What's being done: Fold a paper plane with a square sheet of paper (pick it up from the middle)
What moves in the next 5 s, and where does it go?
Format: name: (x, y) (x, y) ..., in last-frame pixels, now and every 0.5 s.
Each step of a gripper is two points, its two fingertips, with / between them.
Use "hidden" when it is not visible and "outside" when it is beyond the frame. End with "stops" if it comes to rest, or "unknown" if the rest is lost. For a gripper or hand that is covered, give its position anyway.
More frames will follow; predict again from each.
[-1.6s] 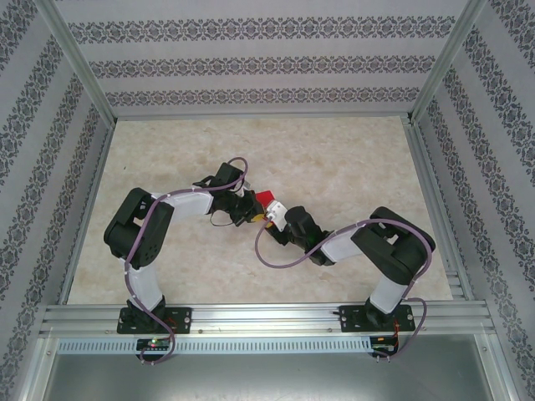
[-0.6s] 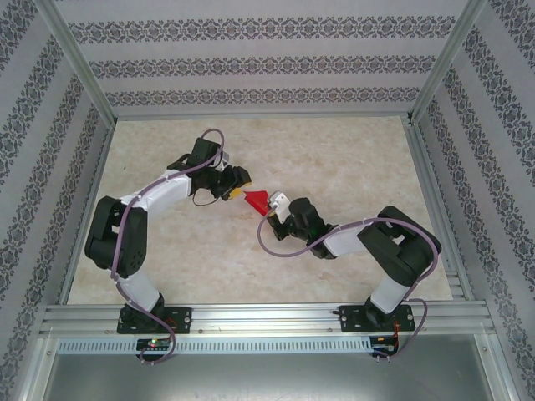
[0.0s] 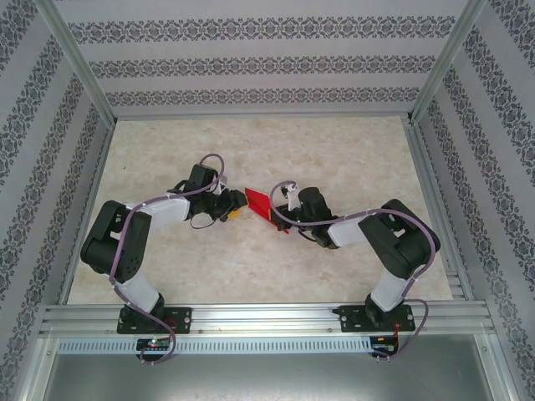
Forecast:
robot's left gripper: (239, 212)/(247, 205) (246, 210)/(252, 204) (253, 213)/(258, 208) (258, 211)/(262, 206) (260, 209)/(264, 205) (259, 211)/(263, 208) (259, 211)/(263, 208) (261, 210)/(264, 207) (264, 215)/(267, 213) stops
robot's right gripper: (269, 212)/(269, 212) (267, 215)/(267, 215) (266, 218)/(266, 218) (266, 218)/(267, 218) (267, 217)/(267, 217) (266, 219)/(269, 220) (269, 222)/(271, 223) (271, 224)/(272, 224) (270, 223)/(272, 224) (273, 229)/(276, 230) (274, 233)/(275, 233)

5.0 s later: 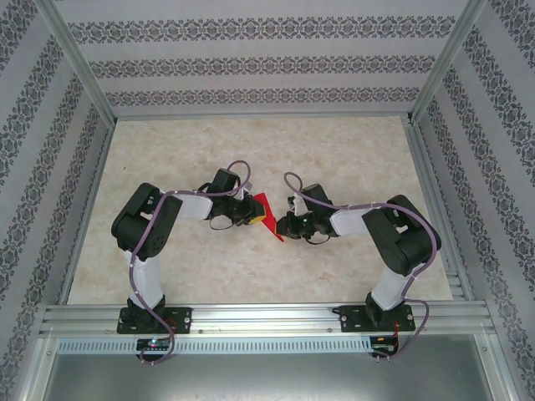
robot's right gripper: (274, 233)/(275, 233) (277, 235)/(278, 236) (279, 231)/(283, 232) (268, 228)/(270, 229) (271, 234)/(272, 234) (275, 238)/(276, 239) (280, 245)/(282, 245) (277, 233)/(279, 234) (271, 231)/(273, 231) stops

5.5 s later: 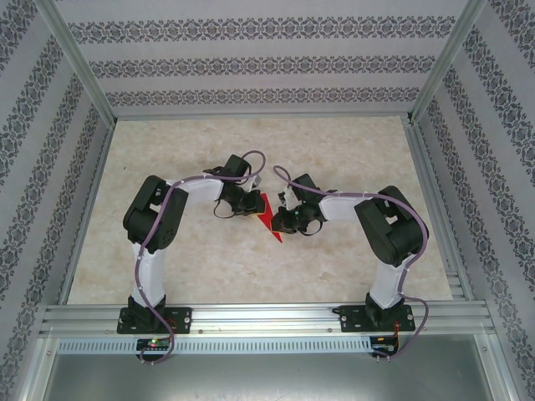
robot's left gripper: (260, 213)/(263, 212) (253, 206)/(255, 205) (242, 196)/(244, 196) (238, 189)/(240, 189) (257, 210)/(259, 209) stops
robot's right gripper: (273, 232)/(274, 232) (273, 232)/(274, 232) (273, 232)/(274, 232) (272, 230)/(273, 230) (266, 222)/(268, 222) (267, 224)/(269, 225) (273, 236)/(274, 236) (272, 241)/(273, 241) (267, 236)/(268, 237) (267, 240)/(268, 240) (269, 247)/(270, 247)

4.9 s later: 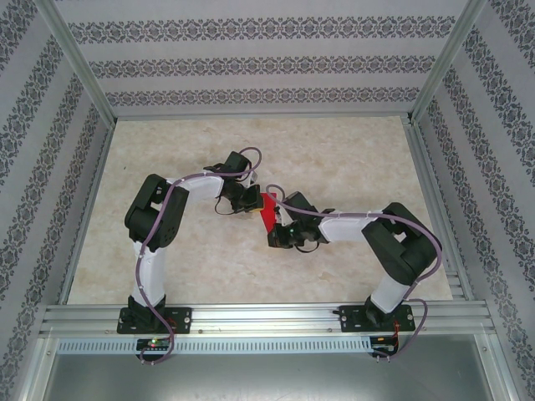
red folded paper: (267, 213) (267, 212) (266, 211) (266, 211) (269, 213) (275, 214) (281, 216) (286, 217) stops
robot's left gripper: (260, 209)/(261, 209) (258, 208)/(265, 206) (245, 206)/(262, 203) (260, 210)/(276, 209) (256, 213)/(259, 212) (276, 203)/(277, 203) (278, 217)/(278, 216) stops
robot's right gripper: (269, 245)/(269, 245) (277, 232)/(284, 234) (305, 195)/(325, 204) (310, 200)/(331, 211) (310, 202)/(330, 213) (306, 198)/(324, 209) (294, 205)/(304, 211) (286, 208)/(293, 211) (286, 213)/(294, 216) (283, 219)/(295, 223) (281, 223)/(291, 227)

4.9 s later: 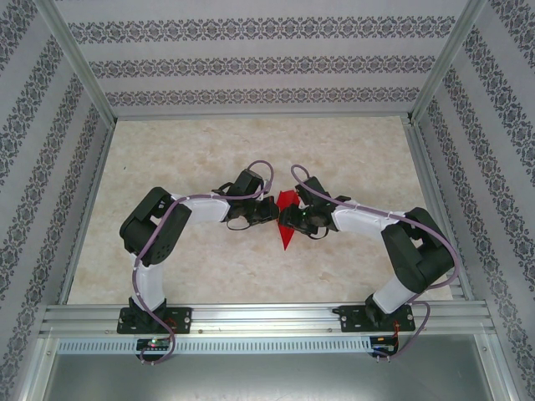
red folded paper: (288, 216) (288, 217) (294, 217) (299, 216) (295, 211) (287, 200) (285, 195) stops
robot's left gripper: (278, 217)/(278, 216) (278, 217)/(280, 217) (250, 198)/(268, 192) (218, 197)/(245, 189) (214, 201)/(240, 192) (211, 200)/(237, 191) (208, 203)/(235, 194) (205, 202)/(231, 192) (177, 174)/(206, 164) (139, 191)/(170, 182) (151, 187)/(181, 184)
robot's right gripper: (281, 223)/(291, 227) (285, 227)/(290, 229) (297, 225)/(298, 225) (297, 225)/(302, 226) (295, 225)/(299, 225) (287, 204)/(288, 204) (286, 205)/(289, 205) (284, 202)/(291, 202) (302, 155)/(328, 161) (368, 179)/(398, 189) (361, 175)/(391, 181)

